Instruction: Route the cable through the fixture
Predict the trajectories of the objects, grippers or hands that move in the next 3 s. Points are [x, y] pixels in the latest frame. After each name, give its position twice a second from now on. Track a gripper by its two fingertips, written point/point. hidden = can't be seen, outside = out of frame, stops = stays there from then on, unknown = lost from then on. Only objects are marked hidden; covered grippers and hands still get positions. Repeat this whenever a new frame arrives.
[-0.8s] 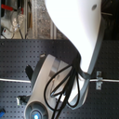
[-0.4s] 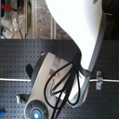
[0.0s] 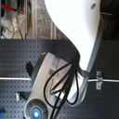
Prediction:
white cable: [59, 80] [59, 79] [59, 78] [59, 77] stops
robot gripper: [48, 78]/[47, 81] [47, 75]/[46, 78] [45, 73]/[45, 76] [42, 72]/[42, 74] [37, 70]/[37, 73] [37, 71]/[37, 74] [37, 71]/[37, 74]

